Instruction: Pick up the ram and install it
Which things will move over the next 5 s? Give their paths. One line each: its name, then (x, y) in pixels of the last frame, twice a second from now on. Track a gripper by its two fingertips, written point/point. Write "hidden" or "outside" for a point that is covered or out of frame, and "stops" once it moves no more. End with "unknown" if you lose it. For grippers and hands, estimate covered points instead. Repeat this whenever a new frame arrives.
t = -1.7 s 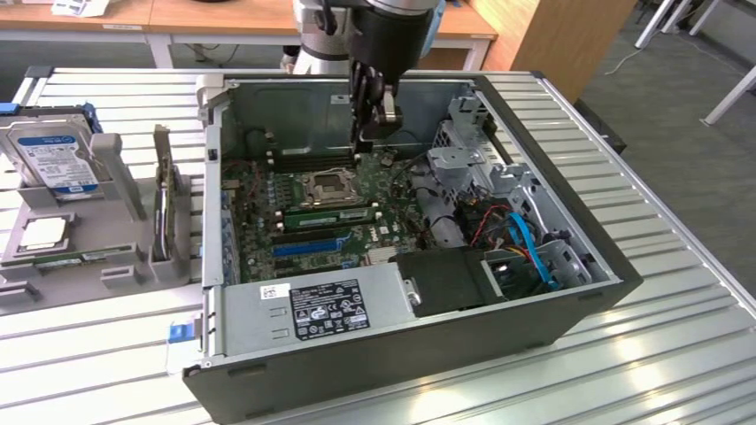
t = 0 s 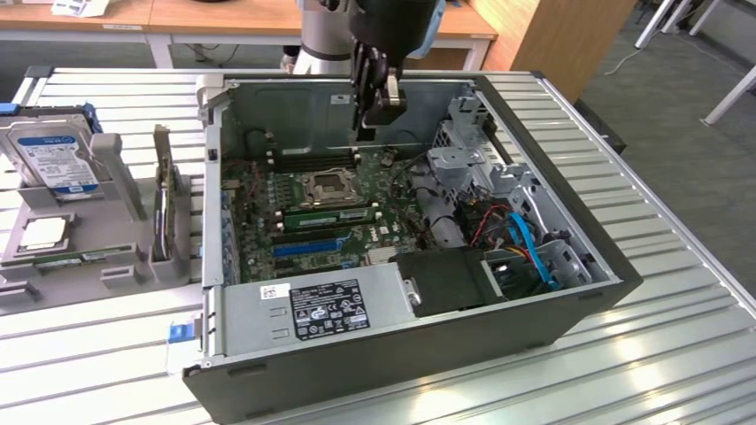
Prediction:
black robot gripper: (366, 141)/(366, 137) (366, 139)/(366, 136) (365, 138)/(365, 135) (365, 137)/(365, 134) (365, 137)/(365, 133) (367, 137)/(367, 133) (371, 137)/(371, 133) (377, 137)/(377, 133) (382, 136)/(382, 133) stops

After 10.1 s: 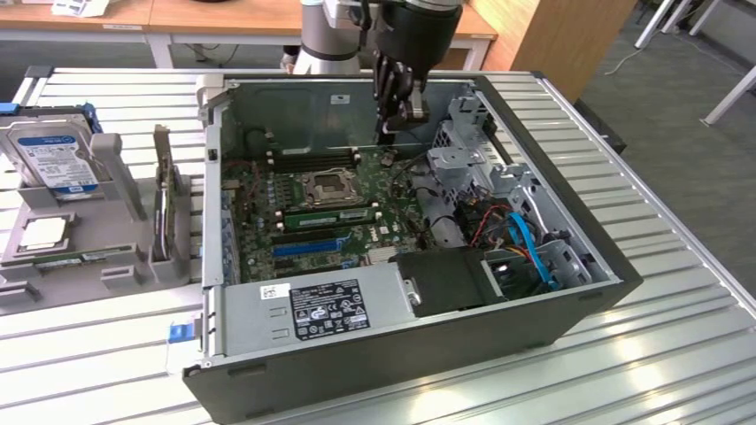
black robot gripper: (385, 145)/(385, 142) (385, 148)/(385, 144) (384, 151)/(384, 147) (384, 155)/(384, 151) (384, 158)/(384, 155) (383, 161)/(383, 158) (383, 164)/(383, 161) (383, 166)/(383, 163) (382, 168)/(382, 165) stops

